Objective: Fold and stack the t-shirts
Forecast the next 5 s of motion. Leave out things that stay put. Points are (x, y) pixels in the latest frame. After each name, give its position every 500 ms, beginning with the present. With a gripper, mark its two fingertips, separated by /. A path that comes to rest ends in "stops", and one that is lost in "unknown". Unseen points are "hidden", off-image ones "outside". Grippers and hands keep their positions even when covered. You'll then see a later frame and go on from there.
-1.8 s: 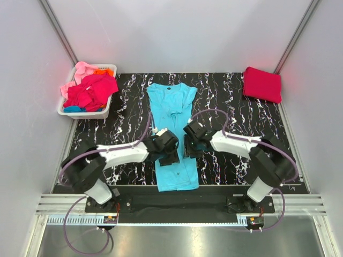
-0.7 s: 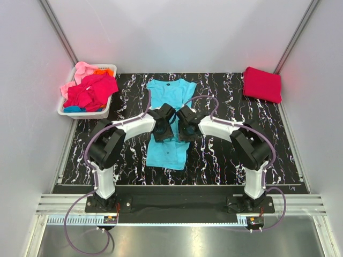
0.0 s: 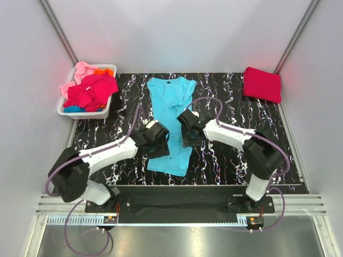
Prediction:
robot's left gripper: (160, 155)/(168, 153) (158, 154)/(166, 152) (154, 160)/(162, 157) (153, 160)/(161, 157) (151, 159)/(160, 157) (146, 157)/(153, 154) (151, 157)/(157, 153) (151, 161)/(156, 158) (152, 163)/(152, 163) (149, 164)/(149, 164) (145, 165)/(145, 165)
robot's right gripper: (185, 147)/(191, 146) (183, 123)/(190, 123) (167, 114)/(177, 113) (164, 108)/(174, 107) (167, 108)/(178, 106) (174, 108)/(188, 105) (187, 154)/(199, 154) (187, 163)/(198, 165) (182, 165)/(191, 166) (183, 166)/(186, 167) (186, 168)/(186, 168)

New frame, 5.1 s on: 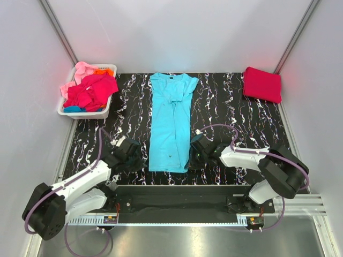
robot's left gripper: (145, 165)/(145, 165) (146, 168)/(153, 163) (152, 171)/(157, 168) (152, 170)/(157, 166) (151, 167)/(154, 166) (150, 167)/(150, 166) (148, 166)/(148, 166) (144, 167)/(144, 167) (142, 169)/(142, 169) (140, 171)/(145, 166) (141, 171)/(148, 165)
robot's right gripper: (186, 168)/(186, 168) (186, 168)/(186, 168) (185, 168)/(185, 168) (185, 168)/(185, 168) (184, 168)/(184, 168) (184, 168)/(184, 168) (184, 168)/(184, 168) (184, 168)/(184, 168) (185, 168)/(185, 168) (188, 171)/(191, 173) (190, 174)/(196, 176)

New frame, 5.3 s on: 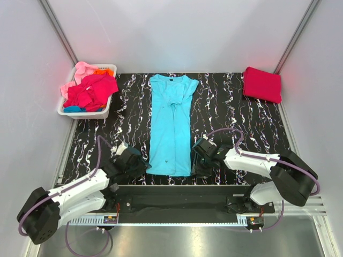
turquoise t-shirt: (171, 124) (171, 124) (171, 124) (171, 125) (173, 128) (173, 123) (174, 115) (173, 113) (173, 109) stops
robot's left gripper: (146, 170)/(150, 166) (148, 170)/(151, 167) (148, 170)/(148, 170) (148, 171)/(148, 171) (149, 175)/(149, 175) (146, 163)/(146, 163) (150, 144)/(150, 144) (148, 129)/(148, 129) (151, 107)/(151, 107) (148, 102)/(154, 100) (140, 102)/(148, 98)
robot's right gripper: (191, 174)/(196, 176) (189, 173)/(194, 175) (187, 173)/(187, 173) (189, 175)/(189, 175) (194, 179)/(194, 179) (194, 164)/(194, 164) (198, 149)/(198, 149) (193, 129)/(193, 129) (188, 105)/(188, 105) (187, 106)/(191, 106) (194, 104)/(199, 104)

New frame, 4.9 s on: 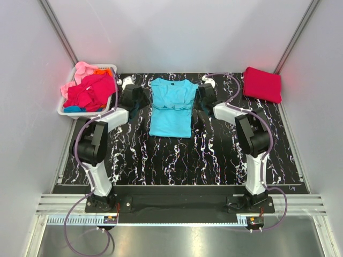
robot's left gripper: (140, 102)/(148, 99) (147, 107)/(147, 107) (156, 107)/(156, 107) (157, 109)/(157, 109) (160, 102)/(160, 102) (155, 99)/(156, 98) (153, 131)/(156, 130) (152, 137)/(155, 135) (145, 137)/(149, 135) (148, 134)/(150, 133) (149, 135)/(152, 133)
robot's right gripper: (194, 104)/(198, 104) (192, 107)/(194, 107) (186, 109)/(186, 109) (184, 110)/(184, 110) (185, 103)/(185, 103) (189, 104)/(196, 104) (187, 135)/(195, 136) (185, 138)/(192, 139) (185, 136)/(193, 137) (187, 135)/(189, 135) (188, 135)/(189, 135)

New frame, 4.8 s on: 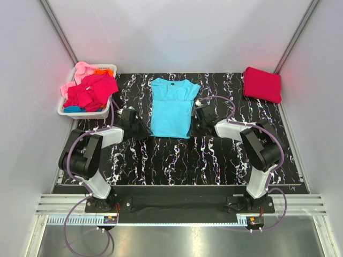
turquoise t-shirt: (173, 108) (173, 108) (173, 119) (175, 129) (179, 134) (180, 128) (181, 121) (182, 114) (183, 106) stops
robot's left gripper: (148, 135)/(151, 133) (153, 134)/(153, 134) (148, 139)/(148, 139) (148, 159)/(148, 159) (149, 163)/(149, 163) (149, 144)/(149, 144) (154, 123)/(154, 123) (158, 100)/(158, 100) (159, 93)/(160, 92) (154, 93)/(160, 91) (171, 101)/(175, 99)
robot's right gripper: (188, 135)/(188, 135) (188, 136)/(188, 136) (193, 142)/(193, 142) (194, 161)/(194, 161) (197, 165)/(197, 165) (200, 153)/(200, 153) (202, 127)/(202, 127) (202, 104)/(202, 104) (199, 93)/(200, 93) (198, 91)/(205, 92) (195, 102)/(195, 102)

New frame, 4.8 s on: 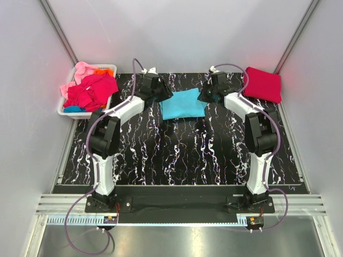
turquoise t-shirt: (183, 104) (183, 104) (183, 107) (182, 110) (175, 118) (170, 126) (170, 126) (170, 126) (169, 126) (167, 126) (166, 127)
robot's left gripper: (167, 96)/(172, 94) (170, 114)/(173, 112) (168, 117)/(171, 115) (160, 123)/(164, 122) (155, 135)/(158, 134) (141, 131)/(150, 128) (144, 133)/(151, 129) (145, 135)/(151, 130) (141, 132)/(148, 127) (136, 131)/(143, 127) (132, 132)/(139, 128)
robot's right gripper: (198, 99)/(200, 99) (193, 108)/(193, 108) (195, 115)/(195, 115) (202, 124)/(202, 124) (208, 141)/(208, 141) (203, 126)/(209, 127) (186, 120)/(199, 121) (185, 121)/(196, 121) (178, 119)/(186, 120) (179, 123)/(183, 123) (183, 124)/(183, 124)

